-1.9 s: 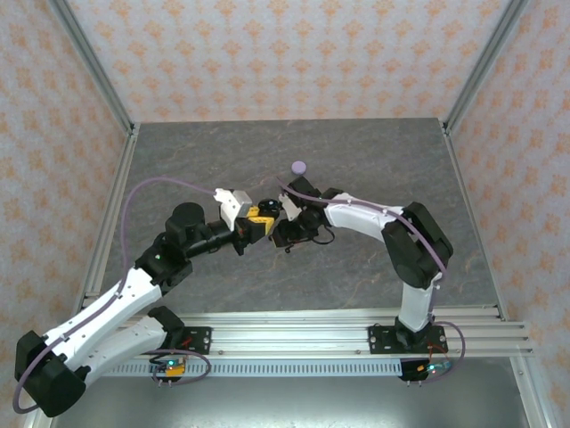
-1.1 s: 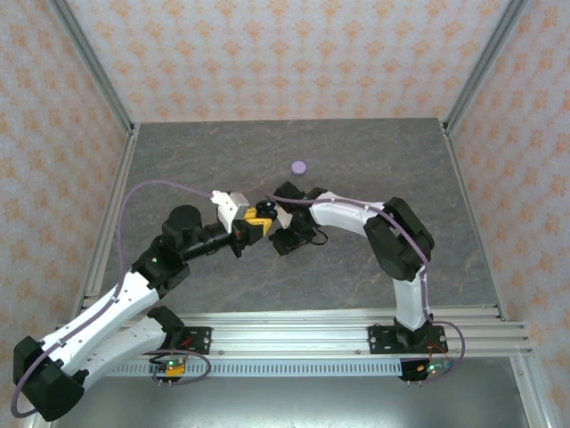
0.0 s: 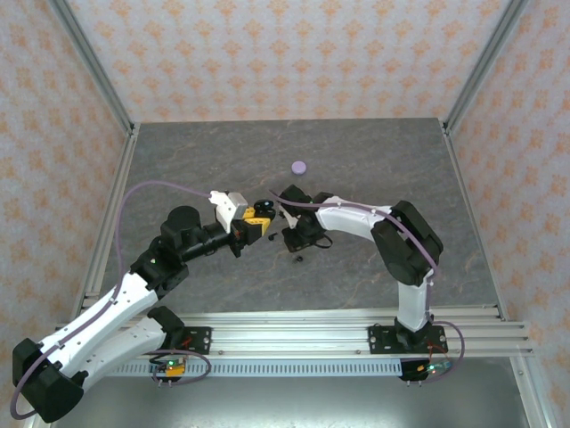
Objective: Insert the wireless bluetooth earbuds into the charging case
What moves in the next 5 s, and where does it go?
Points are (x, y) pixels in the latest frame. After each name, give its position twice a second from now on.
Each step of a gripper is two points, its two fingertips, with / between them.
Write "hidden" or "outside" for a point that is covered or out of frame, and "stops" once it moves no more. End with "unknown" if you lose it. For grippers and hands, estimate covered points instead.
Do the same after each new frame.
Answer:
black charging case: (265, 210) (264, 210) (264, 210) (264, 210) (264, 210) (264, 210) (264, 210) (264, 212) (267, 218) (269, 224) (280, 227)
black earbud: (298, 259) (309, 272) (320, 284) (320, 284) (320, 284) (320, 284) (320, 285) (320, 283) (321, 268) (322, 252) hidden
robot's left gripper: (264, 215)/(267, 219) (264, 216)/(267, 220) (263, 216)/(267, 220) (263, 216)/(267, 220) (263, 216)/(267, 220) (263, 216)/(267, 220) (264, 216)/(267, 220) (264, 216)/(267, 220) (266, 218)/(269, 222) (269, 229)/(272, 232) (280, 233)/(283, 235)
robot's right gripper: (293, 247)/(299, 244) (315, 242)/(323, 240) (317, 260)/(332, 259) (319, 267)/(332, 267) (318, 274)/(330, 274) (317, 278)/(327, 278) (316, 282)/(326, 281) (319, 282)/(325, 281) (320, 278)/(325, 278) (323, 246)/(328, 247) (322, 220)/(327, 221)

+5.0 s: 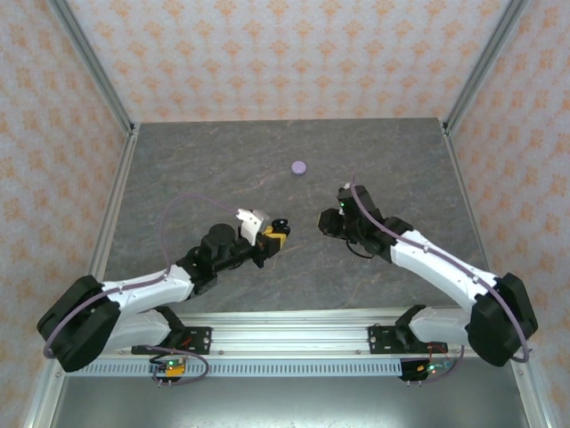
black charging case: (280, 227) (285, 227) (291, 226) (296, 225) (296, 224) (296, 224) (295, 225) (298, 229) stops
robot's left gripper: (280, 233)/(283, 235) (291, 234)/(294, 237) (297, 230)/(300, 233) (301, 229)/(304, 232) (301, 228)/(304, 231) (300, 229)/(303, 232) (299, 230)/(302, 233) (299, 234)/(301, 238) (299, 236)/(302, 241) stops
robot's right gripper: (322, 220)/(327, 221) (313, 208)/(318, 209) (302, 215)/(306, 214) (300, 215)/(304, 215) (300, 215)/(304, 215) (297, 220)/(302, 219) (298, 221)/(302, 221) (303, 221)/(306, 220) (307, 227)/(310, 226) (304, 230)/(307, 229) (305, 232)/(308, 231)

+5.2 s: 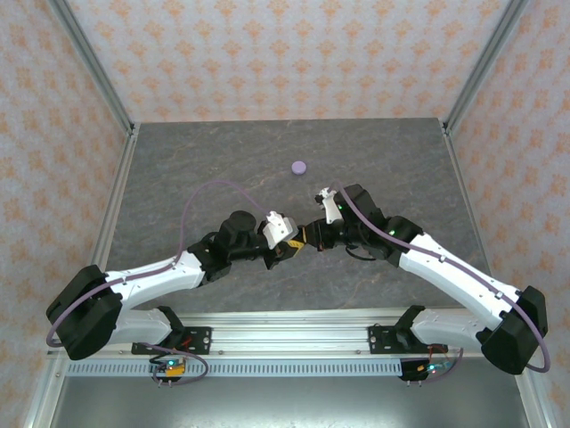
black charging case: (298, 234) (298, 235) (298, 235) (298, 234) (292, 229) (281, 224) (279, 224) stops
robot's left gripper: (299, 238)/(301, 243) (299, 239)/(301, 243) (299, 241)/(301, 246) (299, 240)/(301, 245) (288, 234)/(291, 238) (277, 228)/(281, 231) (274, 230)/(277, 233) stops
robot's right gripper: (305, 233)/(308, 232) (304, 234)/(307, 233) (303, 235)/(306, 234) (304, 233)/(306, 233) (325, 221)/(328, 221) (322, 233)/(324, 233) (314, 231)/(318, 231) (308, 223)/(320, 222) (312, 227)/(325, 227) (312, 226)/(322, 228) (311, 225)/(320, 227)

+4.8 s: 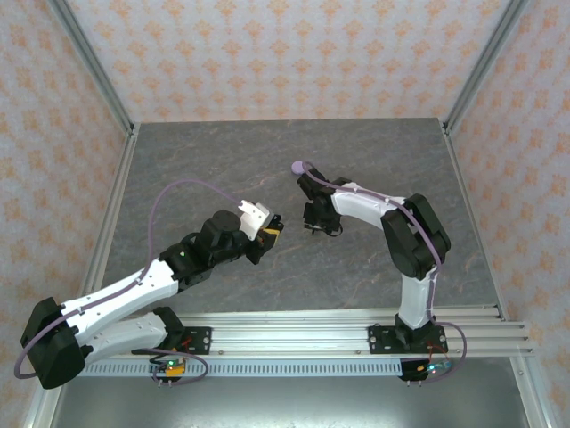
black charging case: (276, 223) (276, 223) (276, 223) (278, 228) (288, 230) (300, 224) (305, 213) stops
robot's left gripper: (272, 228)/(276, 231) (272, 228)/(276, 231) (272, 228)/(276, 231) (274, 231)/(278, 234) (284, 238)/(287, 240) (299, 229)/(302, 231) (308, 218)/(311, 221) stops
robot's right gripper: (312, 226)/(321, 228) (312, 225)/(320, 227) (313, 226)/(320, 228) (315, 227)/(320, 228) (323, 211)/(328, 212) (317, 197)/(321, 197) (308, 202)/(313, 201) stops

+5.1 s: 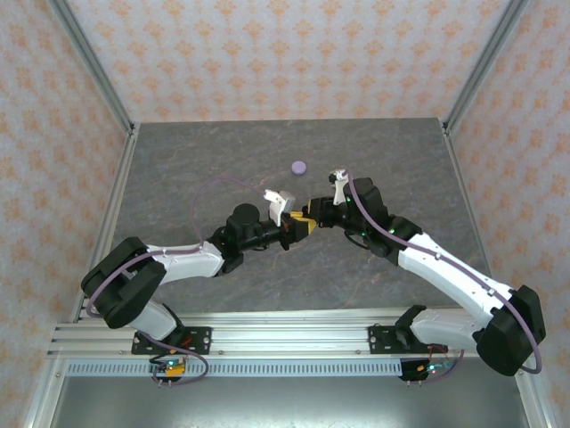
black charging case: (308, 214) (307, 213) (306, 214) (306, 213) (305, 212) (304, 212) (304, 214) (293, 216) (278, 218) (264, 219) (256, 222)
black earbud: hidden hidden hidden hidden hidden (307, 214) (307, 215) (296, 217) (282, 219) (267, 222) (260, 224)
robot's left gripper: (311, 219)/(313, 221) (310, 217)/(313, 220) (309, 219)/(312, 221) (308, 218)/(310, 222) (307, 217)/(310, 221) (304, 217)/(307, 221) (305, 220)/(308, 224) (304, 223)/(307, 227) (297, 220)/(300, 224) (265, 223)/(269, 227) (248, 229)/(252, 232)
robot's right gripper: (311, 203)/(316, 202) (311, 204)/(315, 204) (303, 211)/(313, 209) (298, 211)/(313, 208) (305, 209)/(321, 205) (311, 212)/(316, 211) (311, 212)/(315, 211) (307, 216)/(314, 215) (318, 205)/(329, 204) (310, 211)/(315, 211) (279, 217)/(280, 217)

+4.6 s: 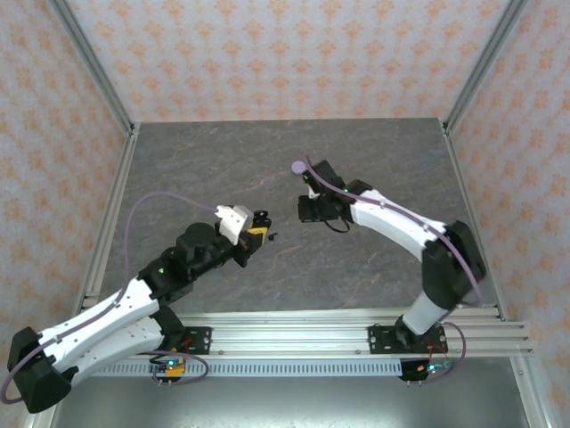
black charging case: (261, 219) (255, 222) (250, 225) (248, 226) (247, 226) (247, 226) (245, 226) (245, 226) (246, 228) (249, 230) (252, 233)
black earbud: (265, 222) (259, 225) (253, 228) (252, 228) (251, 228) (250, 228) (249, 229) (248, 229) (250, 230) (253, 233) (256, 236)
black earbud: (273, 236) (273, 236) (273, 236) (272, 238) (271, 240) (272, 241) (271, 242) (271, 242) (274, 242) (278, 242) (283, 242)
robot's left gripper: (260, 225)/(264, 228) (248, 230)/(252, 233) (247, 231)/(251, 234) (247, 231)/(251, 234) (246, 232)/(251, 235) (246, 232)/(250, 235) (245, 232)/(249, 235) (244, 233)/(248, 236) (244, 233)/(248, 236) (244, 233)/(248, 236) (247, 237)/(251, 240)
robot's right gripper: (303, 212)/(307, 212) (276, 217)/(277, 217) (274, 227)/(275, 227) (274, 235)/(275, 234) (274, 239)/(277, 239) (272, 239)/(280, 237) (263, 234)/(275, 232) (265, 238)/(277, 235) (265, 240)/(276, 237) (268, 239)/(275, 237) (273, 238)/(278, 237)

